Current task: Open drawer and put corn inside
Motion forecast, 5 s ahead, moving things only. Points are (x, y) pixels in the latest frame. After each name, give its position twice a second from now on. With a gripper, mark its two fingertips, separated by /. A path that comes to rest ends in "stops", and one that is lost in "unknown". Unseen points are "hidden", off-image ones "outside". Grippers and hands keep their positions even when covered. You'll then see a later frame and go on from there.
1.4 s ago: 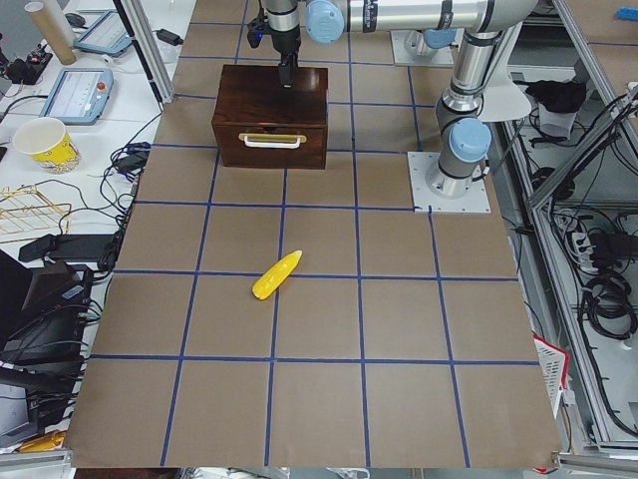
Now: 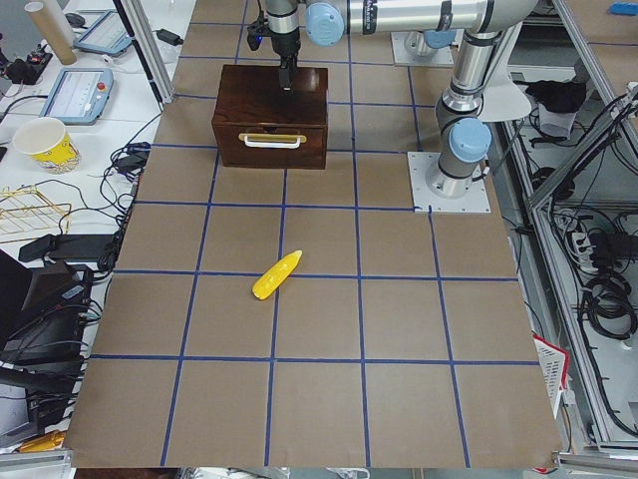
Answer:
robot's left gripper: (289, 96)/(294, 76) (289, 96)/(293, 76) (289, 96)/(293, 76) (288, 95)/(293, 76) (278, 96)/(283, 77) (271, 105)/(274, 84) (267, 126)/(266, 102) (264, 153)/(266, 127) (258, 163)/(261, 136) (265, 169)/(267, 142) (267, 169)/(269, 142)

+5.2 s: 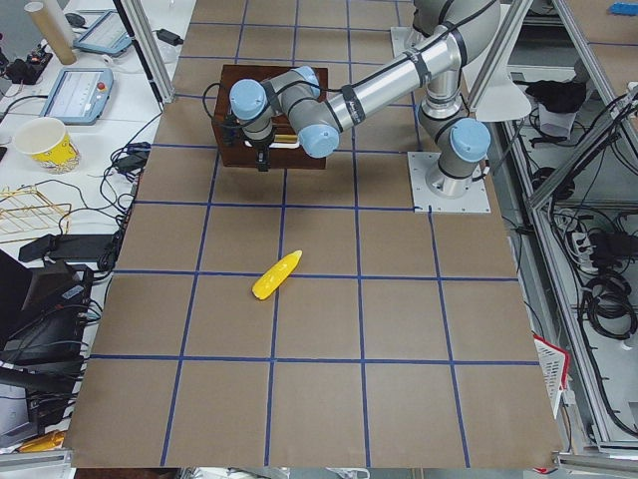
wooden drawer with white handle: (271, 123) (271, 123) (271, 123) (271, 123) (271, 124) (270, 125) (270, 127) (270, 129) (270, 132) (269, 138) (269, 143)
robot's left gripper: (267, 167)/(268, 140) (266, 169)/(267, 142) (265, 169)/(266, 143) (266, 172)/(267, 145) (261, 174)/(263, 148) (259, 175)/(261, 148) (257, 176)/(261, 149) (255, 179)/(260, 153) (251, 183)/(257, 157) (250, 190)/(257, 164) (248, 194)/(255, 168)

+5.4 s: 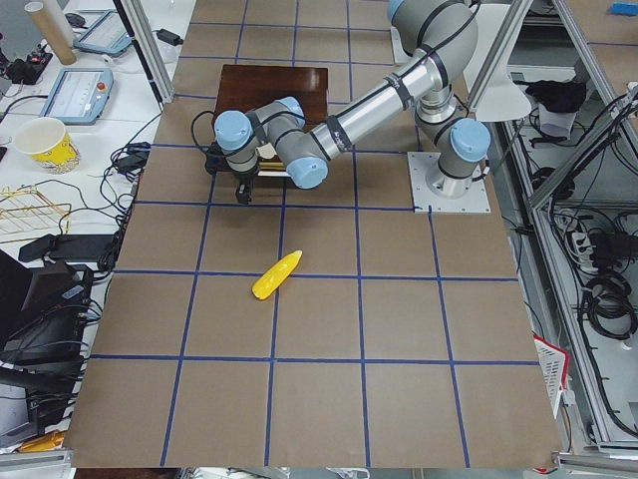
robot's left gripper: (249, 200)/(256, 174) (248, 205)/(255, 179) (247, 211)/(255, 185) (246, 213)/(254, 186) (248, 208)/(256, 181) (256, 234)/(256, 204) (261, 250)/(255, 221) (268, 263)/(258, 236) (279, 281)/(266, 255) (280, 285)/(267, 260) (279, 284)/(269, 264)

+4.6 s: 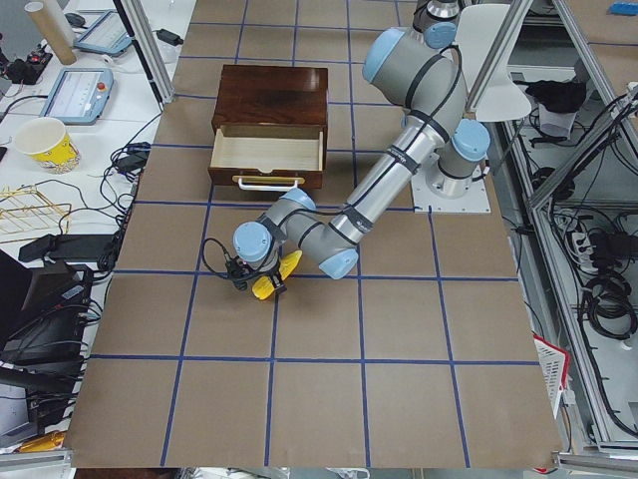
yellow corn cob: (276, 275) (271, 267) (265, 258) (256, 220) (247, 169) (249, 144) (255, 141) (256, 147) (257, 153) (258, 158) (260, 164)
robot's left gripper: (280, 286)/(267, 260) (278, 282)/(270, 268) (271, 272)/(265, 260) (254, 228)/(250, 216) (243, 170)/(243, 163) (245, 146)/(247, 139) (256, 147)/(259, 140) (256, 157)/(259, 150) (256, 161)/(258, 155) (251, 160)/(256, 139) (248, 148)/(255, 125)

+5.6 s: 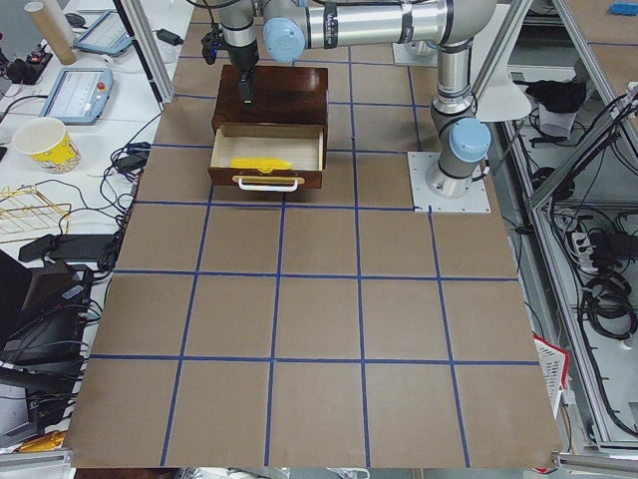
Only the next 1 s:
robot's left gripper: (250, 108)/(252, 86) (262, 87)/(265, 68) (275, 84)/(278, 65)

